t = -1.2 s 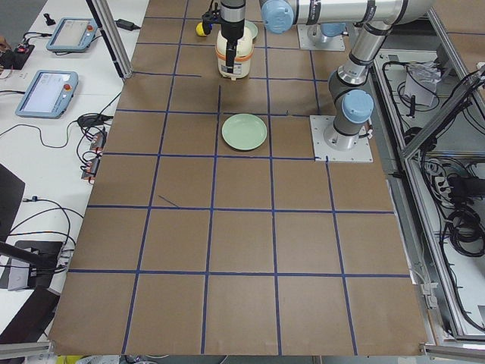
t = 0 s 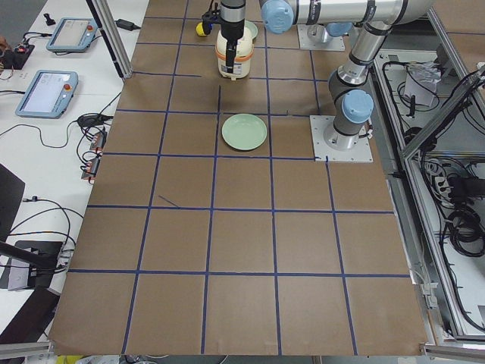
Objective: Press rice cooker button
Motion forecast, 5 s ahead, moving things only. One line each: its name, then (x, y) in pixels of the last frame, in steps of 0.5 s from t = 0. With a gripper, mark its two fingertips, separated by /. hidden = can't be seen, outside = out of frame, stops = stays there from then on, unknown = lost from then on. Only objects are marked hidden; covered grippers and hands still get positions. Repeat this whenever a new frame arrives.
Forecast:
robot's right gripper: (222, 25)/(225, 17) (228, 34)/(229, 34) (227, 37)/(227, 37) (224, 38)/(224, 38) (224, 40)/(224, 40) stops

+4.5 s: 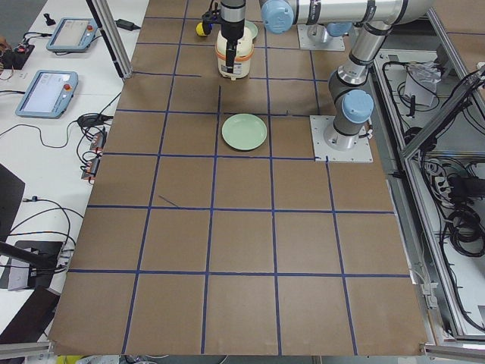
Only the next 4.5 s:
robot's right gripper: (224, 42)/(224, 42) (225, 43)/(225, 42) (221, 35)/(222, 31) (215, 9)/outside (216, 3)/outside stops

